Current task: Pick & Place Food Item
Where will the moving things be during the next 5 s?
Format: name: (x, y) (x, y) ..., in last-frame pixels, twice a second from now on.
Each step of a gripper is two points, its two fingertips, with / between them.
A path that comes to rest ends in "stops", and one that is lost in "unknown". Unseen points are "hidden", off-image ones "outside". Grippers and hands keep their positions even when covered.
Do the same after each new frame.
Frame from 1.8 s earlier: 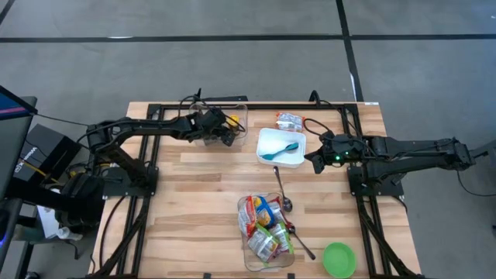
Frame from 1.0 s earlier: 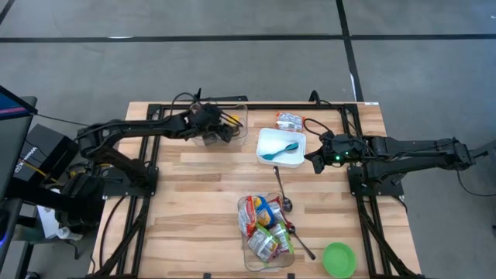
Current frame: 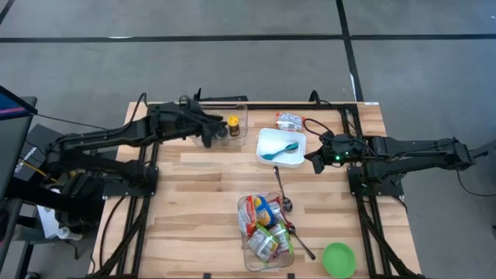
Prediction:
robot's left gripper: (224, 117)/(227, 121) (228, 135)/(229, 137) stops
robot's right gripper: (304, 157)/(304, 156) (304, 157)/(304, 156) (304, 157)/(304, 156) (297, 149)/(297, 149) (296, 136)/(296, 136) (301, 119)/(302, 119) (318, 98)/(318, 98) (326, 92)/(326, 92) (314, 108)/(314, 108) (307, 113)/(307, 113) (304, 112)/(304, 112)

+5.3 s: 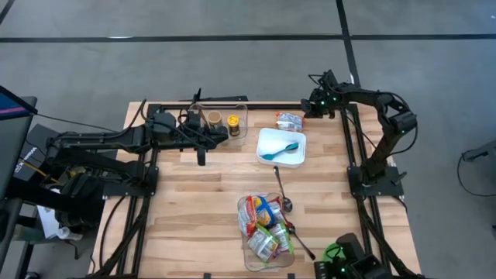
silver and orange snack packet: (290, 122) (290, 122) (290, 122) (287, 122) (288, 121) (288, 121) (292, 116) (296, 111) (300, 112) (302, 135) (304, 159)
green bowl: (339, 260) (342, 260) (342, 260) (346, 263) (352, 263) (353, 263) stops
robot's right gripper: (303, 117)/(304, 117) (302, 116)/(307, 118) (299, 118)/(304, 120) (293, 120)/(298, 122) (294, 120)/(297, 121) (295, 120)/(296, 120) (297, 112)/(297, 112) (300, 106)/(300, 106) (305, 100)/(305, 100) (306, 102)/(307, 102) (310, 136)/(310, 136)

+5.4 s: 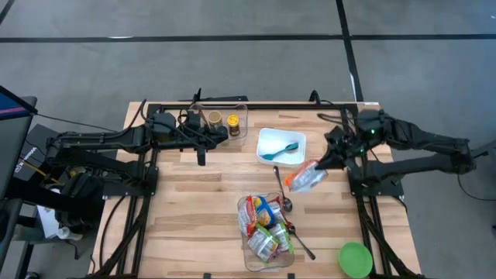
silver and orange snack packet: (306, 177) (284, 179) (266, 179) (263, 176) (272, 181) (272, 184) stops
robot's left gripper: (229, 136)/(229, 137) (229, 136)/(229, 136) (235, 173)/(235, 173) (249, 188)/(249, 188) (250, 186)/(249, 187) (250, 185)/(250, 186) (251, 181)/(250, 191) (260, 185)/(258, 195) (259, 187)/(258, 192) stops
robot's right gripper: (314, 168)/(314, 168) (295, 178)/(295, 178) (277, 176)/(277, 176) (278, 174)/(278, 174) (285, 179)/(285, 179) (285, 182)/(285, 182) (285, 182)/(285, 182) (285, 182)/(285, 182) (285, 182)/(285, 182) (285, 183)/(285, 181) (294, 177)/(292, 169)

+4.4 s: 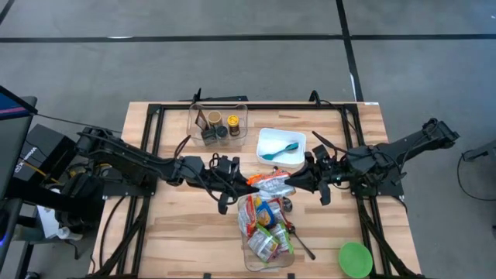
silver and orange snack packet: (272, 185) (270, 185) (263, 201) (257, 230) (259, 240) (261, 250) (257, 248) (252, 245) (251, 246) stops
robot's left gripper: (259, 189)/(259, 190) (259, 189)/(259, 190) (256, 199)/(256, 200) (237, 242)/(237, 242) (239, 235)/(239, 235) (257, 251)/(257, 251) (253, 250)/(253, 250) (249, 250)/(249, 250) (247, 250)/(247, 250) (254, 251)/(255, 251) (255, 249)/(257, 249)
robot's right gripper: (285, 183)/(285, 181) (291, 180)/(289, 173) (301, 156)/(300, 150) (293, 150)/(293, 146) (292, 152)/(293, 148) (292, 155)/(293, 151) stops

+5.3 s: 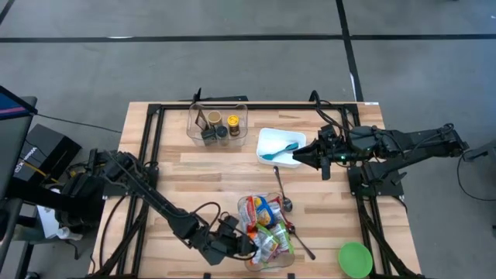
robot's left gripper: (253, 248)/(258, 248) (253, 248)/(261, 249) (243, 236)/(250, 239) (252, 248)/(252, 249) (250, 263)/(250, 263) (253, 259)/(253, 259) (256, 258)/(256, 258) (260, 259)/(260, 259) (264, 231)/(264, 231) (234, 160)/(234, 160) (213, 173)/(213, 173)

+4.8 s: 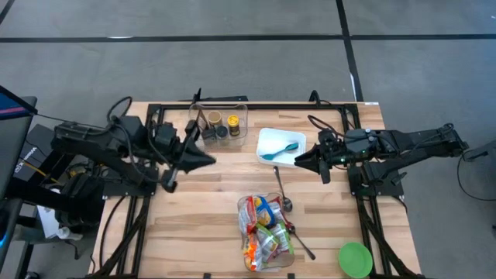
silver and orange snack packet: (253, 252) (253, 252) (253, 252) (253, 252) (253, 252) (253, 252) (252, 252) (248, 250) (243, 248) stops
robot's left gripper: (219, 159)/(219, 159) (217, 181)/(217, 181) (214, 170)/(214, 170) (215, 167)/(215, 167) stops
robot's right gripper: (294, 164)/(295, 160) (295, 164)/(295, 161) (308, 183)/(310, 181) (313, 206)/(316, 203) (315, 224)/(319, 221) (310, 240)/(312, 238) (306, 247)/(306, 246) (288, 253)/(288, 253) (282, 250)/(282, 250) (307, 237)/(307, 237) (303, 239)/(305, 237)

